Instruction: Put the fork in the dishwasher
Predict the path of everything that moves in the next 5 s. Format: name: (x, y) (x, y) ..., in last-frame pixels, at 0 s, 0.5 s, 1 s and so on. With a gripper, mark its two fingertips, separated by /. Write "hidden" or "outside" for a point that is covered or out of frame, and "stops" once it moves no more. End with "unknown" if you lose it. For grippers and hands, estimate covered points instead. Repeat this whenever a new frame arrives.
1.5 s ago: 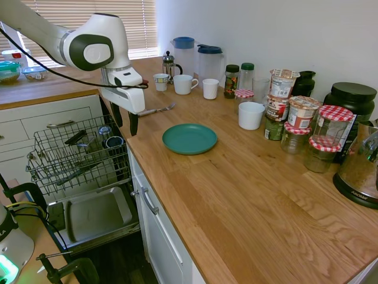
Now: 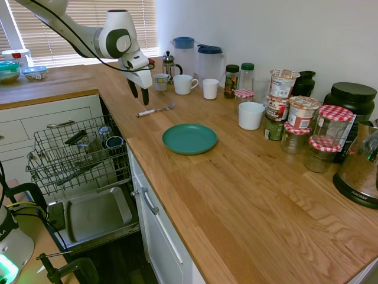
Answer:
metal fork with white handle: (155, 111) (155, 111) (155, 111) (155, 111) (155, 111) (155, 110) (153, 106) (147, 98) (127, 93) (107, 95) (93, 98)
gripper: (146, 104)/(137, 97) (156, 106)/(149, 99) (160, 112)/(154, 105) (161, 114)/(155, 107) (159, 112)/(154, 107) (156, 112)/(153, 109) (155, 110)/(154, 109) (150, 96)/(150, 96) (123, 92)/(123, 91) (108, 94)/(107, 94) (92, 95)/(92, 95)

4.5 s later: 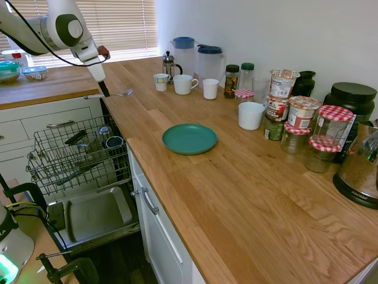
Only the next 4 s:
metal fork with white handle: (108, 95) (94, 96) (76, 124) (77, 138) (77, 153) (79, 159) (79, 166) (78, 172) (78, 172)
gripper: (108, 94)/(107, 94) (94, 94)/(94, 94) (75, 123)/(75, 123) (72, 143)/(71, 143) (76, 152)/(76, 152) (76, 158)/(76, 157) (78, 159)/(77, 159) (78, 155)/(77, 152) (71, 138)/(69, 130)

